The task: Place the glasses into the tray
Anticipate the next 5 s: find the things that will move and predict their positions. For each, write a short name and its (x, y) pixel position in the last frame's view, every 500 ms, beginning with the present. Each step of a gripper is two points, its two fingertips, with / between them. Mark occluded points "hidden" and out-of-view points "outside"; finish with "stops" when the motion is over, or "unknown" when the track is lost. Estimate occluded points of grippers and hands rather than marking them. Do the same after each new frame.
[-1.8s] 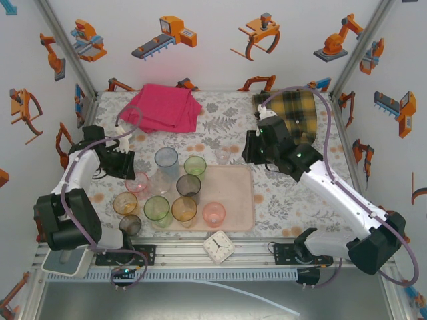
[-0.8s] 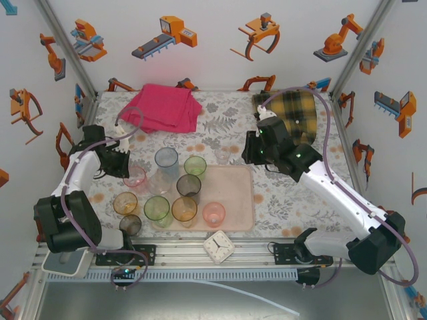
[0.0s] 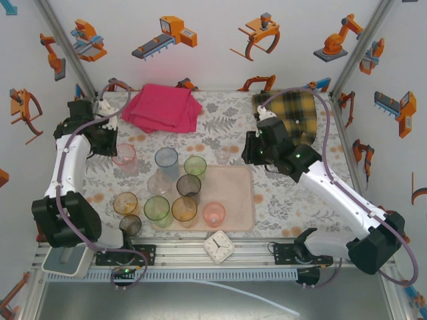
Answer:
small pink glass: (126, 157) (127, 131) (165, 123) (189, 145) (213, 167) (221, 178) (221, 182) (220, 186) stops
robot's left gripper: (114, 143)/(117, 144) (114, 115)/(117, 116) (159, 103)/(162, 105) (214, 126)/(216, 129) (223, 151)/(225, 154) (224, 160)/(225, 162) (224, 164)/(226, 167) (223, 169)/(224, 171) (222, 168)/(225, 173) (227, 150)/(234, 164) (176, 113)/(190, 126)
robot's right gripper: (246, 145)/(255, 145) (246, 144)/(255, 144) (255, 145)/(264, 145) (285, 143)/(295, 145) (290, 148)/(300, 150) (288, 151)/(298, 154) (286, 154)/(296, 156) stops

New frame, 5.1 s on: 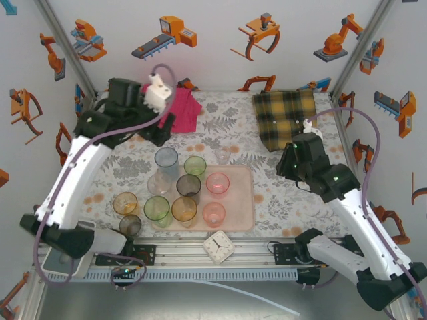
small amber glass: (127, 205) (127, 205) (127, 205) (125, 203) (125, 203) (125, 203) (125, 202) (122, 195) (123, 160) (159, 127) (209, 132)
robot's left gripper: (156, 114)/(171, 126) (108, 165)/(126, 170) (119, 188)/(130, 192) (117, 186)/(128, 190) (108, 180)/(120, 183) (111, 188)/(121, 191) (115, 189)/(119, 190) (115, 186)/(117, 186) (99, 143)/(101, 144) (152, 106)/(154, 108) (214, 111)/(216, 113)
robot's right gripper: (284, 156)/(294, 159) (280, 155)/(289, 157) (279, 154)/(289, 156) (278, 155)/(287, 158) (277, 155)/(287, 158) (277, 157)/(286, 159) (276, 156)/(285, 158) (274, 156)/(284, 158) (274, 155)/(283, 158) (275, 155)/(285, 157) (282, 160)/(291, 163)

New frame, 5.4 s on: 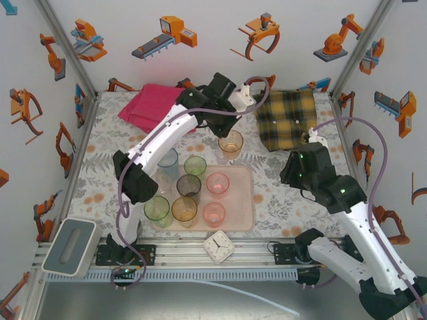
small amber glass: (231, 145) (235, 158) (232, 166) (230, 169) (227, 169) (223, 168) stops
robot's left gripper: (232, 126)/(234, 128) (237, 140)/(239, 142) (234, 152)/(235, 153) (232, 154)/(233, 155) (229, 153)/(230, 155) (224, 152)/(225, 153) (219, 149)/(223, 155) (215, 140)/(223, 151) (170, 115)/(184, 130) (109, 172)/(128, 182) (121, 201)/(134, 210)
robot's right gripper: (288, 164)/(298, 166) (289, 165)/(299, 168) (288, 165)/(299, 167) (288, 165)/(298, 168) (288, 165)/(298, 168) (286, 164)/(296, 167) (281, 164)/(291, 166) (272, 164)/(281, 167) (271, 163)/(280, 166) stops

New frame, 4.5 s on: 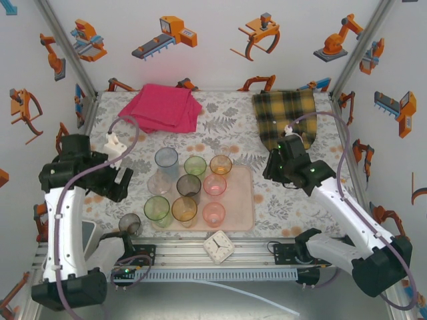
small smoky grey glass: (131, 225) (131, 225) (131, 225) (131, 225) (130, 222) (127, 214) (120, 193) (127, 170) (155, 161) (189, 163) (224, 166)
robot's left gripper: (109, 175)/(127, 185) (121, 201)/(134, 210) (124, 205)/(133, 212) (126, 207)/(134, 213) (129, 208)/(131, 210) (126, 206)/(127, 207) (115, 181)/(116, 181) (117, 154)/(118, 155) (153, 143)/(154, 144) (190, 140)/(191, 142) (231, 144)/(232, 145)
robot's right gripper: (270, 164)/(279, 166) (269, 162)/(278, 164) (269, 161)/(278, 163) (269, 161)/(278, 163) (268, 161)/(278, 163) (268, 160)/(277, 162) (265, 159)/(274, 161) (264, 158)/(273, 160) (271, 153)/(281, 156) (286, 155)/(296, 158) (301, 158)/(311, 161)

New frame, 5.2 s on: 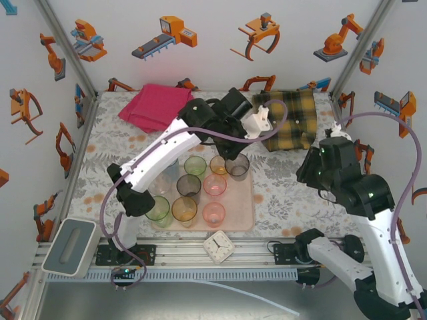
small smoky grey glass: (238, 167) (247, 183) (251, 197) (249, 207) (249, 212) (248, 216) (246, 217) stops
robot's left gripper: (242, 150)/(243, 152) (259, 170)/(260, 172) (257, 182)/(258, 183) (252, 193)/(253, 195) (254, 197)/(255, 199) (253, 199)/(254, 201) (251, 200)/(251, 202) (250, 201)/(251, 204) (250, 201)/(252, 206) (249, 199)/(252, 207) (250, 195)/(253, 203)
robot's right gripper: (306, 161)/(317, 165) (321, 171)/(332, 176) (325, 179)/(337, 183) (325, 181)/(336, 186) (324, 182)/(336, 186) (324, 184)/(336, 188) (323, 184)/(334, 189) (322, 184)/(333, 188) (322, 183)/(333, 188) (320, 181)/(331, 185) (320, 181)/(331, 185)

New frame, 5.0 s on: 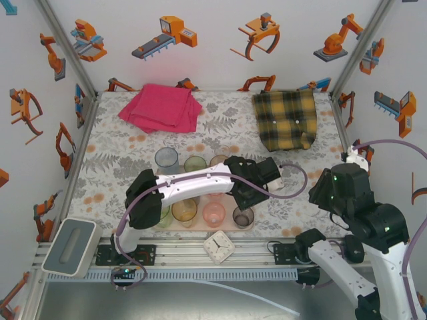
robot's left gripper: (250, 195)/(253, 203) (252, 173)/(257, 183) (193, 102)/(208, 115) (139, 114)/(158, 122) (115, 116)/(138, 120) (110, 123)/(137, 127) (116, 131)/(141, 134) (114, 135)/(140, 138) stops
robot's right gripper: (320, 181)/(331, 185) (323, 177)/(335, 182) (312, 153)/(327, 157) (268, 121)/(281, 121) (241, 116)/(252, 116) (239, 127)/(249, 127) (240, 134)/(251, 135) (235, 136)/(245, 136) (225, 139)/(235, 137) stops

